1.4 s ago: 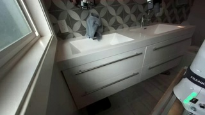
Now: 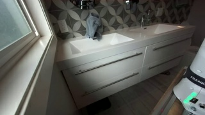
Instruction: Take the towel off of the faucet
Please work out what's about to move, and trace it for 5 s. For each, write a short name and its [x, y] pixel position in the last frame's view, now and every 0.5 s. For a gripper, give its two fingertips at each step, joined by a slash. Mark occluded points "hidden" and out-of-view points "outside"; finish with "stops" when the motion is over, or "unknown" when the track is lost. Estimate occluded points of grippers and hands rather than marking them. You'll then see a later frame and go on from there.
blue-gray towel: [94, 27] [94, 27] [94, 27] [94, 27] [94, 27] [94, 27] [94, 27] [94, 27] [94, 26] [96, 23] [98, 20]
gripper: [134, 11]/[128, 10] [120, 7]/[114, 7] [111, 11]/[104, 12] [106, 14]/[100, 15] [106, 14]/[100, 15] [102, 14]/[95, 16] [97, 16]/[90, 17] [95, 18]/[89, 20] [92, 19]/[90, 19] [92, 16]/[91, 16] [100, 1]/[99, 1]

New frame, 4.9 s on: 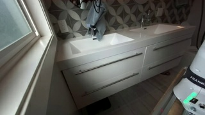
blue-gray towel: [96, 20] [110, 18] [125, 16] [125, 21] [124, 25] [125, 27] stops
gripper: [98, 2]/[98, 3] outside outside [123, 4]/[122, 4] [124, 17]/[123, 18] [127, 23]/[126, 23] [129, 22]/[127, 23] [132, 14]/[125, 17] [124, 8]/[115, 11] [114, 9]/[105, 10] [113, 8]/[104, 8]

